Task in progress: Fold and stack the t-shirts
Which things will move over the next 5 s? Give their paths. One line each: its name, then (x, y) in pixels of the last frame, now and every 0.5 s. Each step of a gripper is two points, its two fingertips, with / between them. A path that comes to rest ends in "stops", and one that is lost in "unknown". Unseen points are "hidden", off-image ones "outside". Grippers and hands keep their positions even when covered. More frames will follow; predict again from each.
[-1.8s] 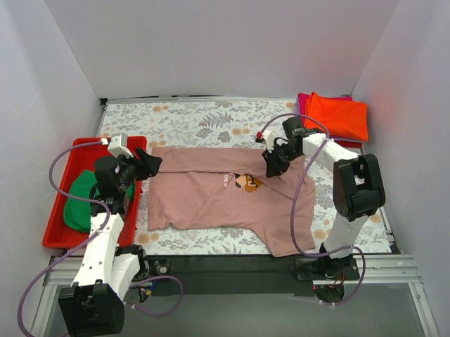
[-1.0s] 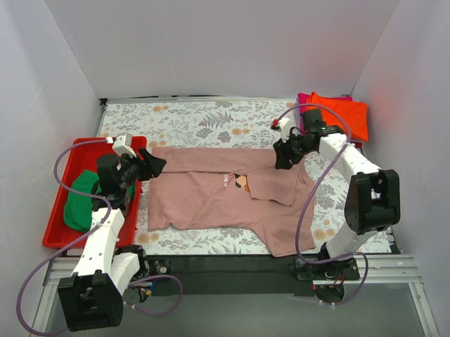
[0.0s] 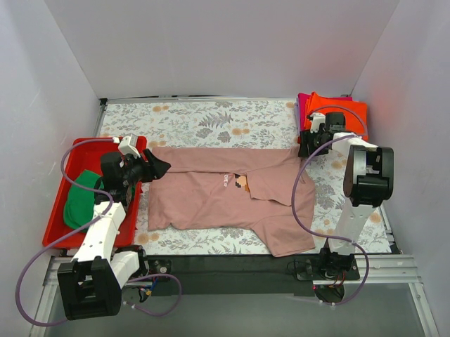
dusty pink t-shirt: (234, 194) (236, 193) (246, 190) (250, 187) (258, 182) (261, 176) (263, 172) stops
robot's left gripper: (160, 166)/(170, 164) (160, 166)/(170, 164) (161, 166)/(171, 164) (162, 167)/(171, 165) (162, 167)/(171, 165) (162, 167)/(171, 165) (162, 167)/(172, 165) (176, 173)/(185, 173) (192, 200)/(202, 196) (185, 219)/(194, 212) (186, 221)/(192, 216)
robot's right gripper: (299, 155)/(311, 153) (304, 152)/(304, 152) (317, 146)/(317, 146) (320, 143)/(320, 143) (322, 134)/(322, 134) (323, 117)/(323, 117) (322, 115)/(329, 112) (322, 114)/(335, 108) (294, 202)/(298, 183) (298, 209)/(301, 189) (298, 209)/(301, 189)

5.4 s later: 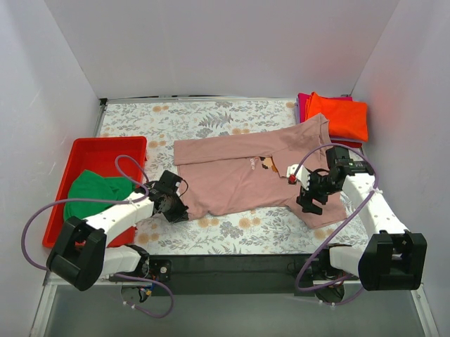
robot's right gripper: (303, 211)/(305, 191) (316, 227)/(314, 210) (310, 228)/(310, 221) (302, 198)/(302, 198) (289, 185)/(290, 175) (302, 221)/(303, 210) (303, 224)/(302, 214) (308, 214)/(308, 214) (339, 220)/(339, 220) (356, 204)/(356, 204) (342, 194)/(342, 194)

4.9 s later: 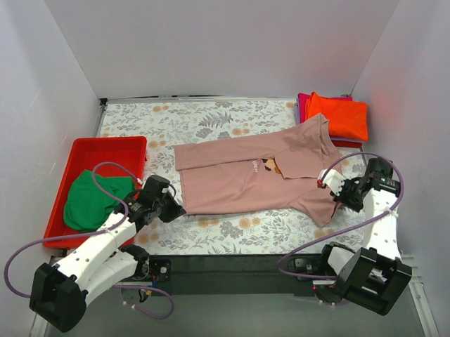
dusty pink t-shirt: (264, 172) (262, 170) (261, 167) (260, 164) (259, 162) stops
robot's left gripper: (183, 212)/(185, 211) (185, 211)/(186, 210) (184, 198)/(185, 197) (178, 191)/(179, 190) (176, 188)/(177, 186) (175, 180)/(177, 179) (176, 175)/(177, 174) (175, 174)/(176, 173) (171, 172)/(180, 165) (177, 177)/(188, 171) (192, 190)/(199, 186)
robot's right gripper: (345, 202)/(345, 202) (337, 177)/(337, 177) (335, 157)/(335, 157) (332, 145)/(332, 145) (326, 135)/(326, 135) (321, 126)/(321, 126) (318, 126)/(318, 126) (315, 123)/(315, 123) (303, 120)/(306, 117) (337, 132)/(349, 126) (329, 167)/(338, 164)

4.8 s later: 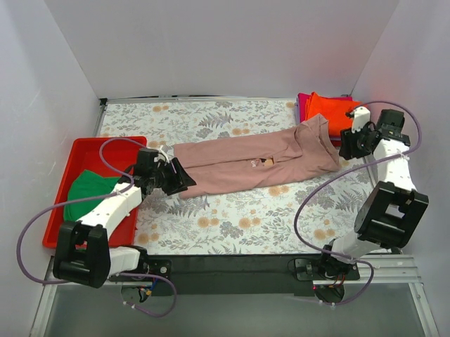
dusty pink t-shirt: (257, 160) (257, 160) (257, 160) (257, 160) (258, 160) (258, 160) (258, 160) (258, 160) (255, 164) (248, 174) (241, 188)
robot's left gripper: (187, 188)/(195, 183) (193, 191)/(199, 188) (194, 193)/(198, 190) (193, 196)/(197, 193) (192, 197)/(194, 196) (190, 199)/(194, 195) (158, 159)/(170, 153) (138, 164)/(152, 159) stops
robot's right gripper: (339, 153)/(350, 149) (327, 167)/(337, 164) (330, 163)/(339, 159) (331, 168)/(336, 166) (340, 161)/(340, 161) (337, 156)/(343, 152) (242, 186)/(239, 171) (211, 199)/(208, 186) (207, 195)/(207, 194) (197, 215)/(197, 215) (208, 252)/(208, 252)

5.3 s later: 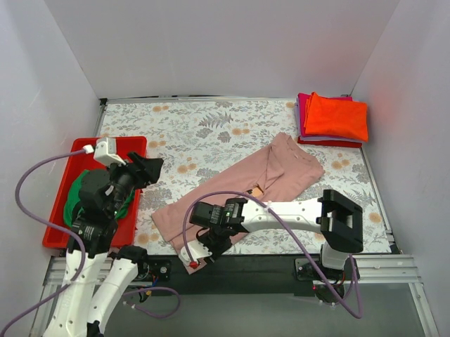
dusty pink t-shirt: (238, 199) (238, 199) (238, 199) (238, 199) (221, 199) (205, 192) (205, 192) (205, 192) (213, 186) (223, 178) (225, 176)
robot's left gripper: (148, 161)/(162, 158) (193, 155)/(204, 152) (230, 160)/(239, 159) (238, 166)/(240, 166) (209, 163)/(210, 162) (182, 138)/(194, 134) (157, 137)/(174, 135) (155, 157)/(172, 154) (161, 163)/(177, 160) (167, 173)/(182, 171) (166, 175)/(182, 173)
robot's right gripper: (216, 256)/(210, 251) (247, 198)/(244, 182) (295, 189)/(303, 176) (301, 186)/(310, 176) (299, 188)/(308, 177) (280, 174)/(287, 166) (266, 154)/(276, 153) (259, 148)/(265, 148) (269, 123)/(271, 123) (261, 122)/(269, 119) (245, 130)/(253, 127)

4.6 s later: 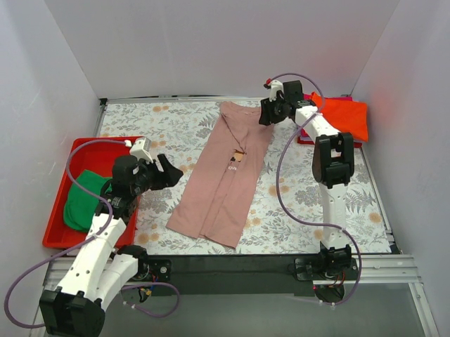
dusty pink t-shirt: (225, 176) (225, 176) (225, 176) (225, 176) (225, 176) (225, 176) (225, 176) (232, 177) (236, 180) (240, 184) (245, 187)
robot's left gripper: (167, 174)/(182, 172) (166, 175)/(182, 173) (166, 175)/(182, 173) (166, 176)/(182, 174) (166, 175)/(181, 174) (172, 193)/(184, 188) (179, 203)/(185, 199) (201, 218)/(203, 217) (218, 223)/(231, 219) (205, 164)/(214, 158) (213, 140)/(214, 139)
robot's right gripper: (259, 122)/(267, 119) (245, 130)/(252, 128) (245, 129)/(245, 129) (227, 140)/(227, 140) (218, 144)/(227, 131) (244, 206)/(241, 186) (265, 195)/(270, 177) (273, 186)/(282, 171) (275, 181)/(287, 169) (274, 177)/(286, 166) (279, 175)/(292, 164)

